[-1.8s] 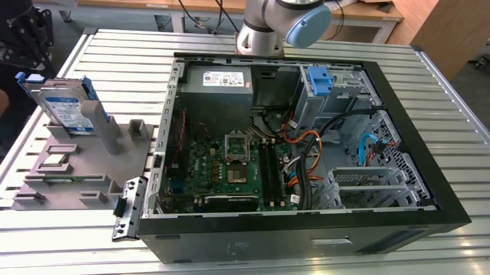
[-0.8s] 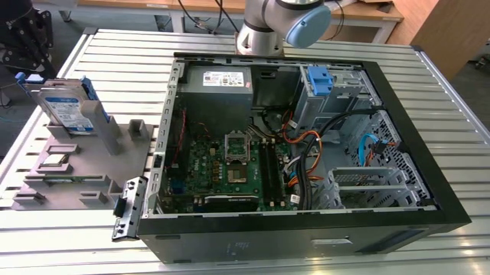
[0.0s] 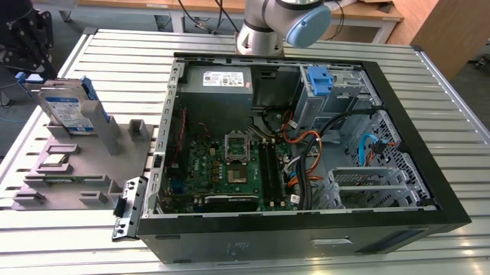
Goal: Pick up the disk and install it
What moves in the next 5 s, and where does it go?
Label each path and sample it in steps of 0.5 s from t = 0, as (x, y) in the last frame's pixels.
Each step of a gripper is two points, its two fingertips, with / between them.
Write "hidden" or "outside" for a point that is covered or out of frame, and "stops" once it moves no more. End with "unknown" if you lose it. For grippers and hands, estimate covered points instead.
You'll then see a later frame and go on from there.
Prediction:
gripper: (53, 83)/(53, 83) (53, 84)/(52, 84) (54, 84)/(54, 84) (54, 84)/(54, 84) (55, 84)/(54, 84) (57, 80)/(52, 88) (59, 76)/(49, 91) (60, 75)/(48, 92) stops

